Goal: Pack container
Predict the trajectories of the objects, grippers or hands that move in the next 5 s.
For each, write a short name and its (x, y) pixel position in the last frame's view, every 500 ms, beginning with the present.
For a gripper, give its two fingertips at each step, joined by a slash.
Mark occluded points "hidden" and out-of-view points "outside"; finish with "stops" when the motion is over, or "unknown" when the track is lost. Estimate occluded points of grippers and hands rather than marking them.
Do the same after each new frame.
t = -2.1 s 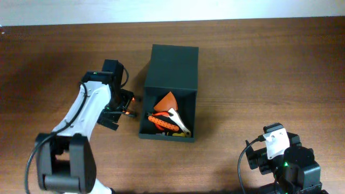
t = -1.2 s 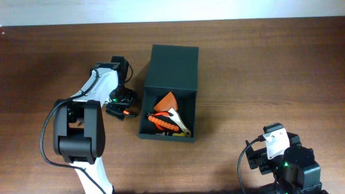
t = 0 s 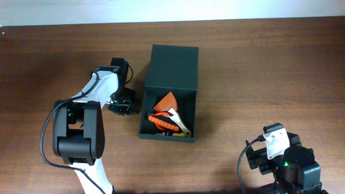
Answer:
orange and black pliers: (125, 104) (125, 104) (125, 104) (125, 104) (125, 102) (124, 98) (124, 95) hidden (169, 106) (167, 108) (167, 108)
robot's left gripper: (126, 114)/(128, 110) (126, 111)/(128, 108) (120, 102)/(123, 95) (126, 116)/(131, 107) (129, 111)/(131, 107) (131, 109)/(132, 108) (124, 95)/(125, 93) (163, 102)/(164, 100) (172, 115)/(173, 113) (171, 125)/(178, 116) (163, 115)/(179, 94)

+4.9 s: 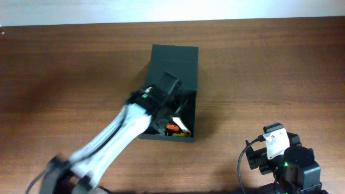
robot's left gripper: (166, 122)/(181, 101) (125, 95)/(151, 81) (103, 96)/(137, 90) (104, 94)/(140, 95) (115, 86)/(151, 91) (108, 61)/(144, 61) (123, 60)/(123, 60) (137, 78)/(137, 78) (141, 83)/(141, 83) (145, 84)/(145, 84) (148, 84)/(148, 84)
robot's right gripper: (248, 142)/(278, 132) (248, 142)/(278, 132) (248, 142)/(278, 132) (241, 131)/(272, 122) (235, 114)/(260, 101) (220, 79)/(248, 74) (228, 70)/(228, 70) (219, 81)/(219, 81) (209, 88)/(209, 88) (205, 84)/(205, 84) (198, 84)/(198, 84)

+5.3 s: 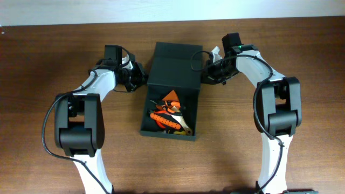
dark green box with hinged lid: (173, 92) (172, 85) (170, 79) (169, 79) (168, 81) (167, 87) (167, 100) (167, 113) stops
robot's left gripper: (149, 79)/(149, 79) (150, 77)/(150, 77) (149, 74)/(149, 74) (145, 69)/(145, 69) (145, 61)/(145, 61) (145, 63)/(145, 63) (142, 79)/(142, 79) (128, 86)/(145, 85) (118, 70)/(144, 72) (106, 107)/(138, 116) (107, 143)/(139, 156)
robot's right gripper: (198, 80)/(198, 80) (197, 75)/(197, 75) (193, 67)/(193, 67) (191, 65)/(191, 65) (192, 66)/(192, 66) (197, 71)/(197, 71) (206, 88)/(206, 88) (209, 91)/(220, 85) (209, 95)/(232, 82) (233, 139)/(257, 111) (234, 162)/(257, 136)

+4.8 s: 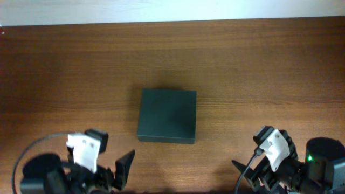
robot's left gripper: (107, 137)/(139, 149) (106, 144)/(138, 156) (98, 141)/(132, 150) (83, 136)/(117, 138) (89, 143)/(119, 142) stops
robot's right gripper: (234, 161)/(257, 135) (234, 162)/(257, 136) (234, 162)/(257, 136) (234, 162)/(257, 136) (234, 162)/(257, 136) (234, 162)/(257, 136) (234, 162)/(257, 136) (236, 152)/(262, 129) (235, 140)/(262, 130) (235, 139)/(261, 135) (237, 139)/(263, 135)

